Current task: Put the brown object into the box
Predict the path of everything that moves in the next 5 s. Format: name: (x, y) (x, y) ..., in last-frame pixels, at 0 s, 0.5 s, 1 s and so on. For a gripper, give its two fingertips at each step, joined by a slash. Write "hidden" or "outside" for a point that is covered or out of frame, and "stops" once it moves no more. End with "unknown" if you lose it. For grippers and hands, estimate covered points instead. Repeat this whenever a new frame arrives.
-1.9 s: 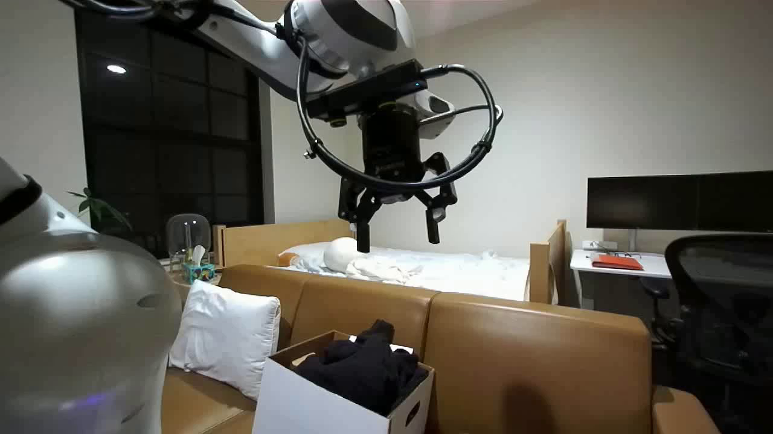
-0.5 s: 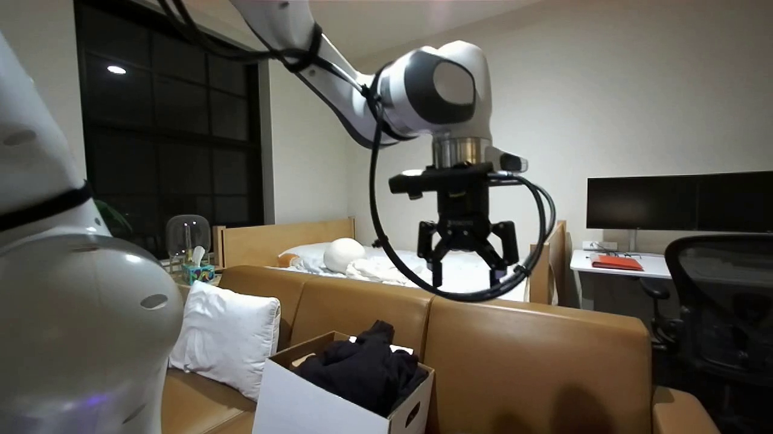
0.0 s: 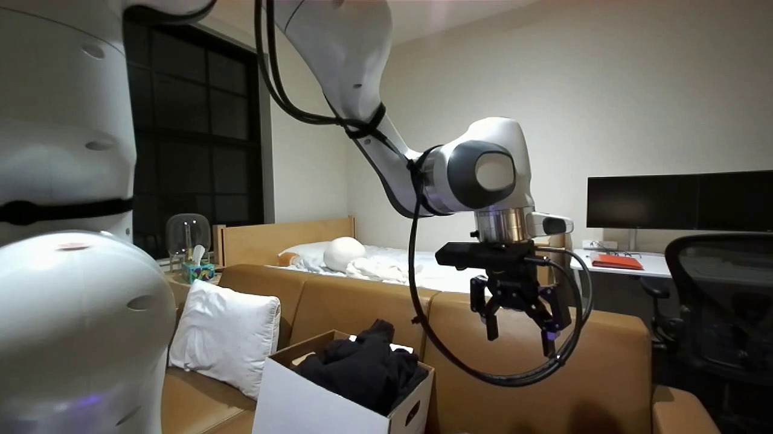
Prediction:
gripper: (547, 356)/(496, 341) (527, 371)/(480, 354) outside/(494, 432) outside outside outside outside outside outside outside outside

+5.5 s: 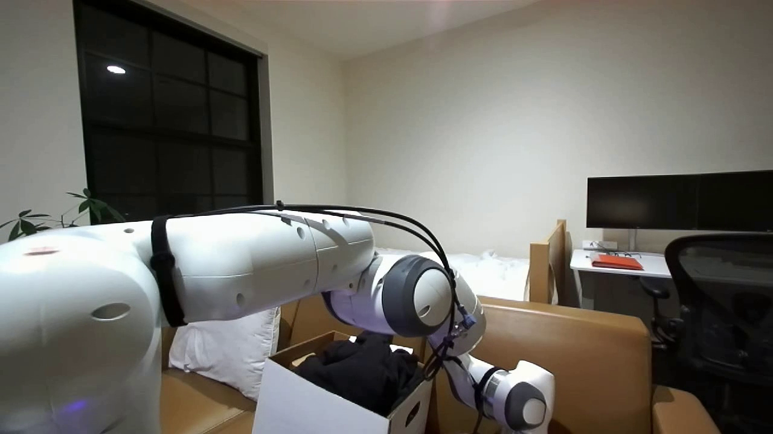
gripper: outside outside outside outside outside/(541, 414) (571, 426)/(532, 404) outside outside outside outside outside

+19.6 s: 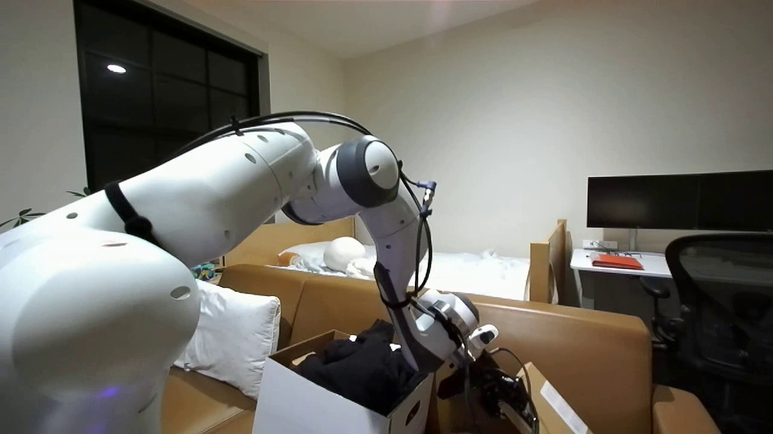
flat brown cardboard package: (546, 409) (561, 373) (541, 384) (511, 384) (481, 350) (451, 301) (407, 336) (389, 347) (368, 329) stops
gripper: (533, 425)/(525, 427) (556, 362)/(546, 366) (545, 369)/(534, 373) (492, 366)/(481, 368) (479, 338)/(468, 341) (447, 252)/(438, 256) (405, 326)/(396, 331) (379, 333)/(372, 339) (365, 319)/(359, 325) (365, 305)/(350, 318) (376, 279)/(354, 301)

